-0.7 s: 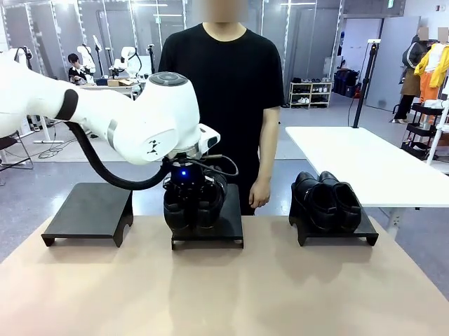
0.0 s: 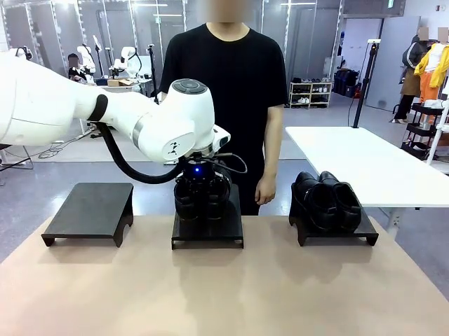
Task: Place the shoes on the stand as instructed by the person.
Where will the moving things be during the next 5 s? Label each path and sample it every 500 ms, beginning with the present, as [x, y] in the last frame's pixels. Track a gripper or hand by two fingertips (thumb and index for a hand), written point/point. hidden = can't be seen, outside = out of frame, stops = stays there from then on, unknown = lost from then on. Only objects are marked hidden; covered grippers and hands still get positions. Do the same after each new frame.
pair of black shoes: [203, 192] [203, 199] [203, 204] stops
hand on the left: outside outside outside outside [187, 200]/[183, 202] [180, 204]/[176, 206] [172, 210]/[166, 212] [163, 213]/[157, 214] [159, 212]/[154, 214] [158, 211]/[153, 214] [161, 212]/[156, 214]
hand on the right: [256, 200]/[260, 204] [260, 201]/[263, 206] [264, 203]/[268, 207] [268, 206]/[271, 210] [266, 207]/[270, 211] [257, 206]/[261, 210] [248, 205]/[252, 209] [240, 209]/[244, 213] stops
robot's left gripper: [203, 198]/[201, 198] [202, 208]/[199, 208] [203, 210]/[201, 210] [213, 209]/[193, 209] [215, 203]/[191, 202] [215, 202]/[186, 200] [216, 201]/[186, 200] [216, 202]/[186, 200] [215, 200]/[186, 199] [177, 174]/[143, 175] [95, 154]/[66, 171]

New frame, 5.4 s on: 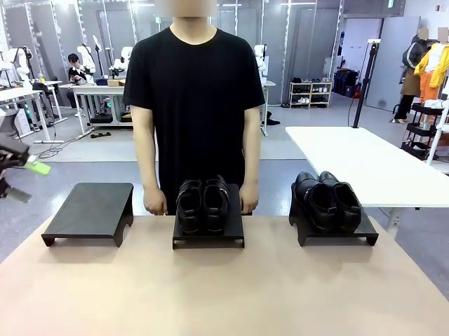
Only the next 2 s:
hand on the left: [167, 213]/[161, 215] [170, 211]/[164, 213] [173, 210]/[169, 213] stops
hand on the right: [241, 209]/[245, 213] [243, 210]/[247, 214] [246, 210]/[251, 215] [249, 211]/[253, 215] [251, 211]/[255, 215]
robot's left gripper: [43, 177]/[28, 201] [18, 208]/[18, 236] outside outside outside

